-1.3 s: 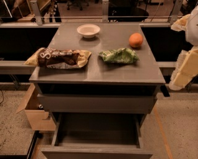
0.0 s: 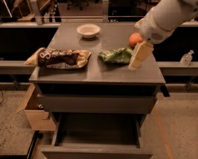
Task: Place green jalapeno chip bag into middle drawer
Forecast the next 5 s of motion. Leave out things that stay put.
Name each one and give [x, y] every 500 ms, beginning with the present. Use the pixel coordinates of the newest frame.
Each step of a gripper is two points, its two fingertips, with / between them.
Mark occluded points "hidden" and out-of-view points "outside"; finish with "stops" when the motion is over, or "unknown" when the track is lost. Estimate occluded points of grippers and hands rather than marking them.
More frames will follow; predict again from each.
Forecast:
green jalapeno chip bag: [119, 56] [119, 56] [119, 56] [120, 56] [125, 56] [131, 60] [131, 63] [125, 68] [119, 80] [112, 93] [110, 104]
robot gripper: [132, 68]/[136, 26] [119, 67]/[124, 29] [111, 65]/[115, 39] [110, 62]/[111, 49] [114, 57]/[113, 52] [118, 53]/[116, 49] [116, 54]/[113, 50] [109, 60]/[106, 56] [101, 72]/[99, 69] [95, 86]/[92, 82] [92, 98]/[90, 95]

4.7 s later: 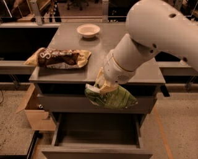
green jalapeno chip bag: [110, 97] [110, 107] [110, 121] [110, 124] [109, 125] [105, 125] [98, 126] [97, 130] [93, 133] [91, 135] [91, 135]
robot gripper: [93, 90]/[90, 86] [92, 102]/[90, 99] [93, 118]/[91, 115] [94, 122]/[93, 119] [94, 124]/[93, 120] [91, 125]/[90, 122] [85, 125]/[84, 123] [88, 128]/[87, 124] [91, 130]/[88, 122] [97, 141]/[88, 112] [97, 141]/[89, 113]

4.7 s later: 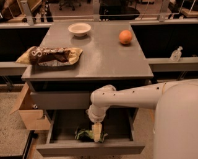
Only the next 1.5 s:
robot gripper: [97, 141]/[88, 112] [98, 141]/[90, 114] [99, 146]/[92, 115] [100, 151]/[94, 116]

